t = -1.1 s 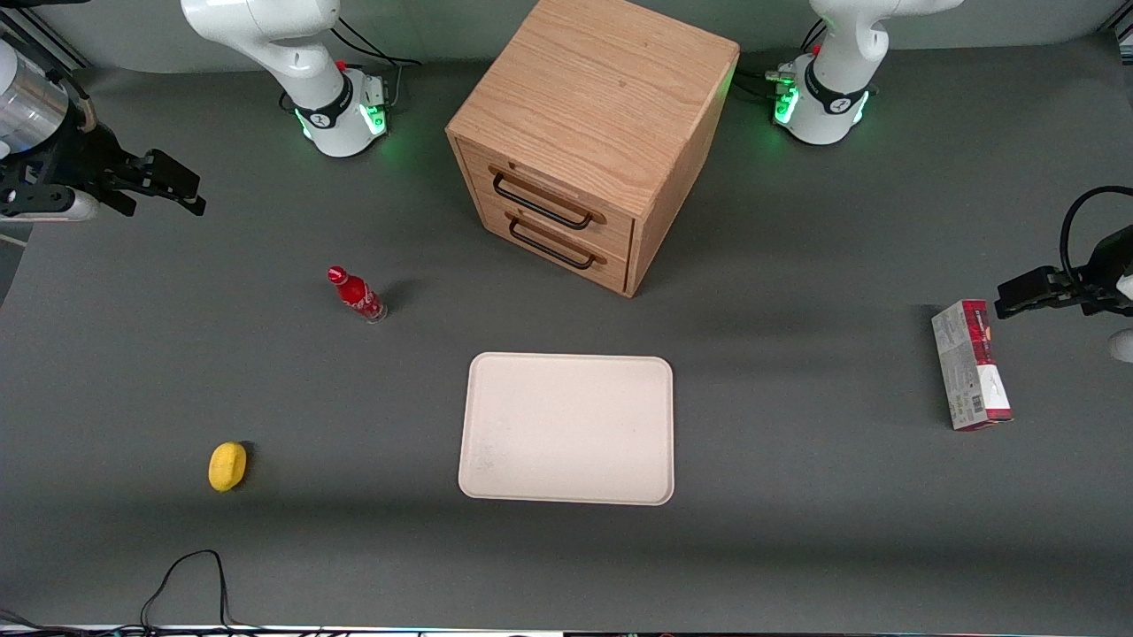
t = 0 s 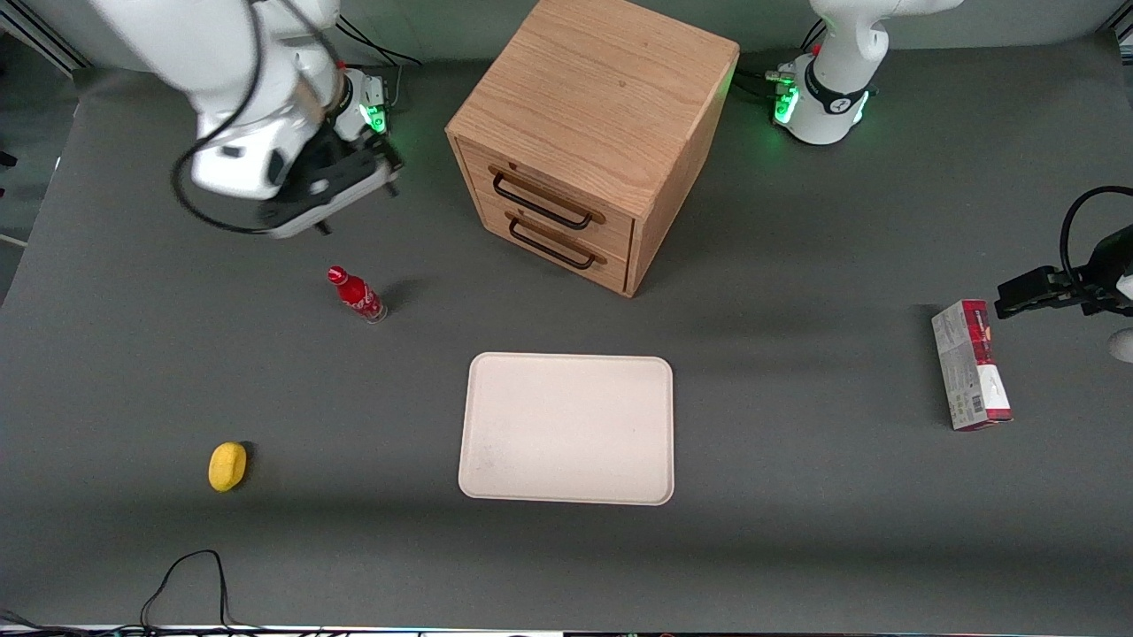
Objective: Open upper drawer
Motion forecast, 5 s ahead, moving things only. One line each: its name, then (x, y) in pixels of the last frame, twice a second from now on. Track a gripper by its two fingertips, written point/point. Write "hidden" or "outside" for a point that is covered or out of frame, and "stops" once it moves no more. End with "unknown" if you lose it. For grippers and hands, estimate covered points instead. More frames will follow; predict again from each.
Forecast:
upper wooden drawer with black handle: (581, 143) (581, 143) (581, 143) (581, 143) (581, 143) (559, 179) (529, 229) (509, 261) (505, 269) stops
left gripper: (393, 189)/(398, 168) (449, 194)/(450, 174) (506, 199)/(502, 179) (552, 205)/(546, 185) (549, 210)/(546, 192) (520, 252)/(518, 235) (481, 312)/(478, 296) (455, 350)/(451, 334) (405, 360)/(388, 333) (319, 312)/(304, 282) (234, 248)/(230, 221)

